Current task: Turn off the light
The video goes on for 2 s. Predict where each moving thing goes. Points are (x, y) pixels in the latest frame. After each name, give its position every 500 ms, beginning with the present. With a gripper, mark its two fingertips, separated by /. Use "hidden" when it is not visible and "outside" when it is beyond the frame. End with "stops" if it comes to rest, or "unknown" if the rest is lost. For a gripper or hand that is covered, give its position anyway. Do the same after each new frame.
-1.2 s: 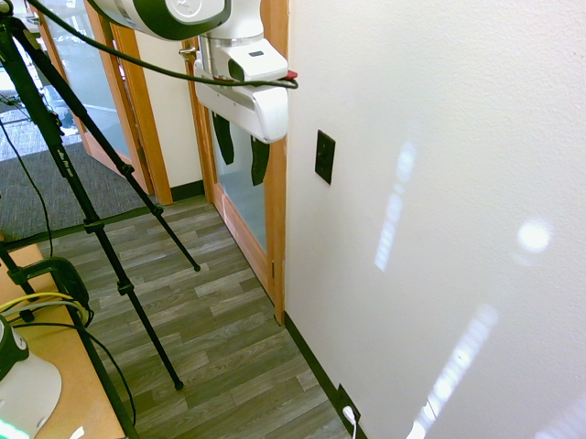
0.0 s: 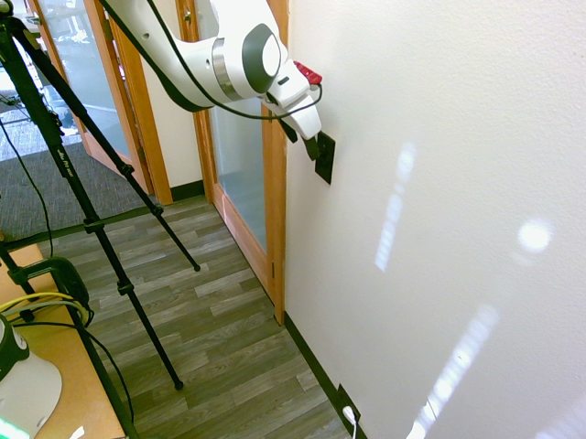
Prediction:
gripper: (319, 158)/(301, 143) (328, 162)/(312, 146) (328, 157)/(320, 149) (326, 156)/(325, 154) (324, 162)/(324, 162)

